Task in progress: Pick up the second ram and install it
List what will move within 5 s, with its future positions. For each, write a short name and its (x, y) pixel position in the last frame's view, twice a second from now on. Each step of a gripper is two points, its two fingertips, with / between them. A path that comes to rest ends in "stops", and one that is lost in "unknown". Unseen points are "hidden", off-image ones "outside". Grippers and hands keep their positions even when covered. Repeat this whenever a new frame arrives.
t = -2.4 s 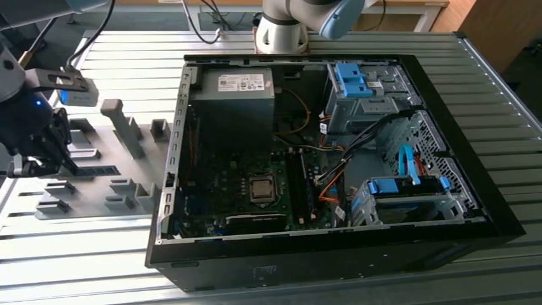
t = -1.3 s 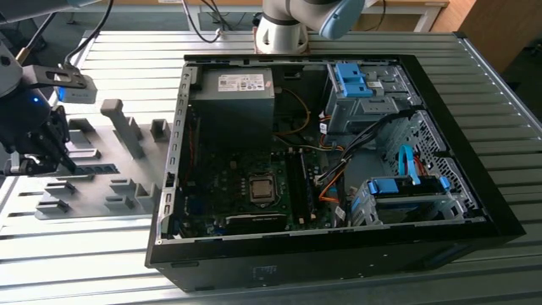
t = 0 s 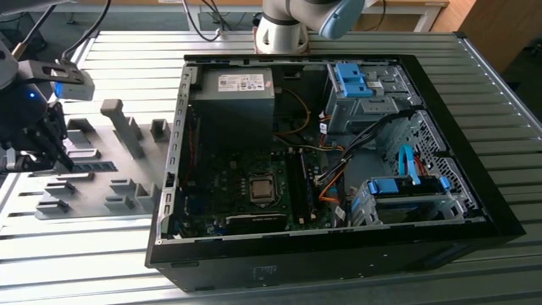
green RAM stick: (73, 168) (72, 167) (72, 166) (71, 165) (70, 164) (68, 163) (67, 162) (66, 161) (65, 160) stops
gripper: (69, 170)/(68, 172) (68, 169)/(67, 171) (67, 168)/(66, 170) (66, 167)/(65, 169) (65, 167)/(64, 169) (64, 166)/(63, 168) (63, 165)/(62, 167) (62, 164)/(61, 166) (61, 163)/(60, 165) stops

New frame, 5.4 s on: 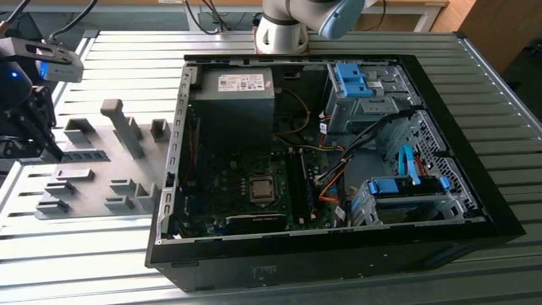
green RAM stick: (63, 157) (61, 155) (60, 154) (58, 153) (56, 151) (49, 145) (41, 138) (33, 130) (22, 121) (11, 112) (2, 102)
gripper: (58, 160)/(57, 162) (56, 158)/(55, 160) (55, 157)/(54, 159) (54, 156)/(53, 158) (52, 154)/(51, 156) (49, 151)/(48, 154) (42, 144)/(41, 146) (32, 135)/(31, 137) (22, 125)/(21, 127) (13, 116)/(12, 118) (4, 107)/(3, 110)

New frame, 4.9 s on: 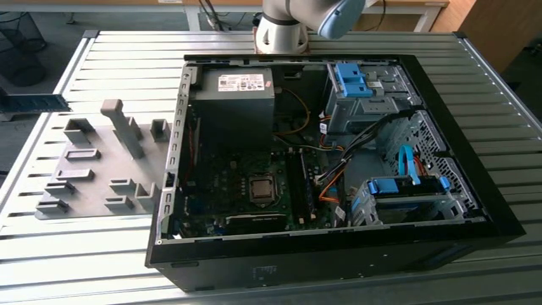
green RAM stick: (3, 104) (1, 93) (0, 87) (0, 84) (0, 84) (0, 83) (0, 83) (7, 83) (17, 83) (28, 83) (39, 83)
gripper: (6, 109)/(4, 111) outside outside outside outside outside outside (6, 91)/(5, 93) (15, 91)/(13, 93) (25, 91)/(23, 93) (38, 90)/(37, 93)

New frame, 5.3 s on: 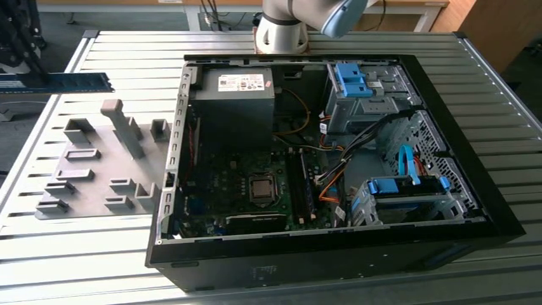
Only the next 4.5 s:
green RAM stick: (46, 83) (55, 83) (64, 83) (76, 83) (89, 83) (102, 83) (114, 83) (129, 83) (144, 83) (159, 83)
gripper: (46, 90)/(45, 92) (56, 90)/(55, 92) (64, 90)/(62, 92) (73, 90)/(72, 92) (83, 90)/(82, 92) (97, 90)/(96, 92) (114, 90)/(113, 92) (130, 90)/(129, 92) (143, 90)/(142, 92) (156, 90)/(155, 93)

